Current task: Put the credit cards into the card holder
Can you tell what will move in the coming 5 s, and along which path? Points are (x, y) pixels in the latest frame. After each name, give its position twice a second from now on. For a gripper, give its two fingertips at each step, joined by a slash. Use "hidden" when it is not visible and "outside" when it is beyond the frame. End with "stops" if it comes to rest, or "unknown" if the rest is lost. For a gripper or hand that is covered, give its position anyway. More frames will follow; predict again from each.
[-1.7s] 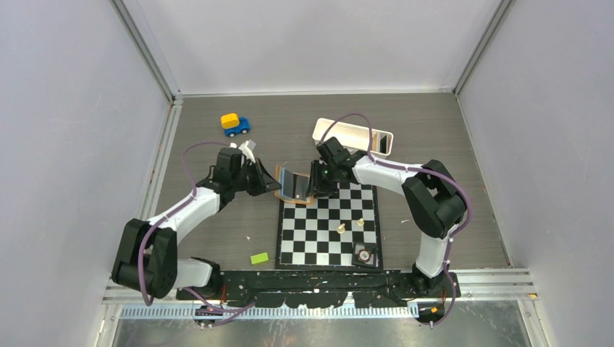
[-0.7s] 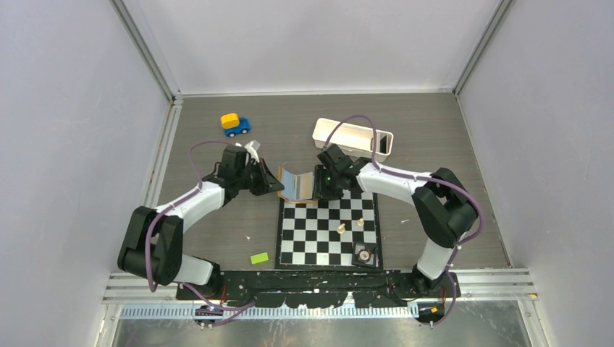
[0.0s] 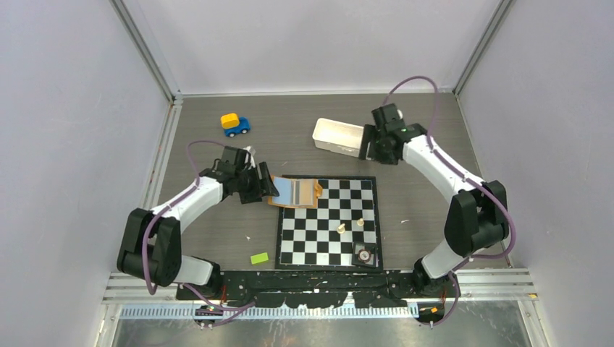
robot's left gripper: (262, 199)/(278, 193) (243, 172)/(266, 167) (231, 175)/(257, 172) stops
robot's right gripper: (362, 158)/(381, 162) (374, 141)/(387, 143) (374, 143)/(383, 145) (368, 145)/(377, 147) (369, 144)/(376, 146) (371, 144)/(376, 146) (372, 141)/(377, 143) (375, 141)/(376, 142) (380, 138)/(380, 139) (371, 141)/(379, 142) (368, 148)/(376, 150)

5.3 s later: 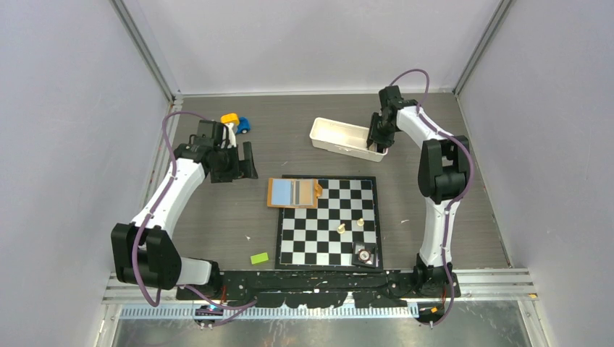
black credit card: (378, 145) (377, 144) (376, 143) (375, 135) (362, 135) (330, 162) (299, 188) (296, 188) stops
robot's left gripper: (232, 180)/(256, 176) (233, 180)/(257, 176) (234, 180)/(258, 176) (243, 183)/(264, 178) (259, 195)/(273, 189) (265, 195)/(271, 191) (267, 194)/(270, 193) stops
robot's right gripper: (368, 146)/(376, 148) (369, 142)/(376, 144) (375, 141)/(375, 141) (386, 137)/(386, 137) (342, 147)/(342, 147) (304, 185)/(304, 185) (302, 188)/(302, 188) (299, 188)/(299, 188) stops

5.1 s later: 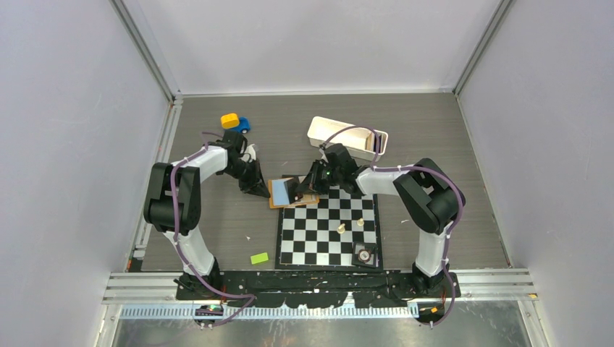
orange card holder: (294, 192) (294, 192) (296, 193) (300, 194) (304, 196) stops
robot's right gripper: (298, 191)/(298, 191) (295, 191)/(296, 191) (292, 190)/(299, 192) (286, 194)/(297, 194) (289, 196)/(305, 194) (293, 199)/(311, 194) (295, 197)/(312, 192) (292, 201)/(305, 197) (289, 203)/(301, 199) (306, 188)/(324, 183) (323, 184)/(337, 180)

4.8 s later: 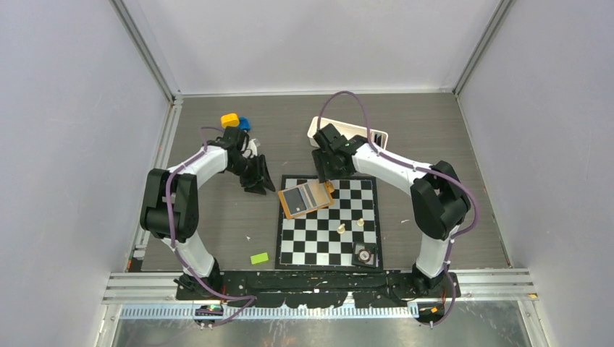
orange card holder: (306, 198) (306, 198) (301, 200) (291, 205) (293, 202) (314, 192) (310, 198) stops
robot's left gripper: (266, 192)/(274, 189) (266, 193)/(274, 189) (266, 193)/(274, 190) (268, 193)/(275, 189) (268, 192)/(275, 188) (267, 191)/(275, 188) (267, 191)/(275, 188) (267, 188)/(277, 184) (283, 186)/(295, 182) (287, 186)/(300, 181) (290, 198)/(296, 196)
robot's right gripper: (323, 181)/(339, 176) (330, 184)/(334, 182) (329, 175)/(329, 175) (295, 194)/(295, 194) (307, 181)/(307, 181) (330, 169)/(330, 169) (296, 195)/(296, 195) (288, 192)/(303, 186) (322, 174)/(334, 174) (315, 189)/(326, 190) (309, 192)/(320, 193)

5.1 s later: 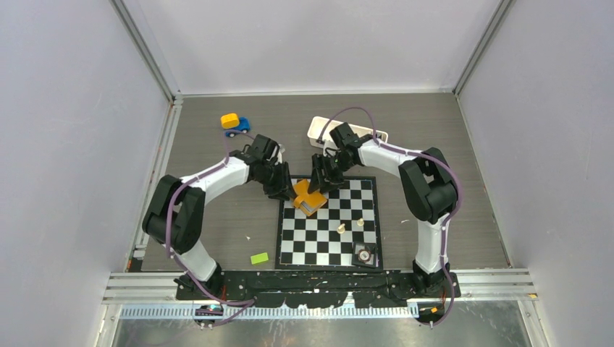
orange card holder: (308, 197) (304, 199) (297, 202) (295, 202) (296, 201) (296, 199) (297, 199) (297, 199) (293, 199) (290, 199) (288, 192)
robot's left gripper: (290, 199)/(296, 197) (287, 203)/(293, 202) (277, 193)/(289, 190) (273, 205)/(286, 201) (282, 202)/(288, 199) (281, 191)/(281, 191) (276, 195)/(281, 193) (275, 195)/(285, 189) (276, 197)/(286, 190) (283, 190)/(284, 190) (277, 180)/(278, 180)
robot's right gripper: (309, 193)/(319, 194) (305, 194)/(313, 197) (302, 198)/(309, 198) (299, 199)/(305, 198) (301, 198)/(307, 197) (311, 193)/(323, 194) (310, 189)/(321, 192) (302, 194)/(309, 196) (297, 196)/(303, 197) (294, 196)/(302, 197) (294, 182)/(304, 185)

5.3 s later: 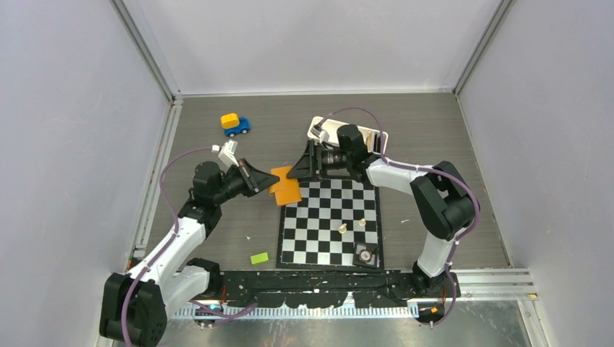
orange card holder: (286, 186) (297, 181) (321, 189) (329, 200) (324, 202) stops
robot's left gripper: (277, 178)/(277, 178) (271, 176)/(281, 172) (251, 184)/(268, 177) (249, 194)/(266, 186) (263, 207)/(280, 200) (286, 207)/(301, 201) (289, 207)/(304, 202) (292, 207)/(307, 202) (294, 205)/(309, 201) (296, 204)/(311, 200) (299, 202)/(313, 199)
robot's right gripper: (287, 177)/(293, 180) (290, 175)/(290, 175) (329, 174)/(331, 173) (307, 196)/(322, 188) (321, 187)/(334, 182) (330, 194)/(338, 191) (327, 194)/(336, 191) (331, 195)/(337, 193) stops

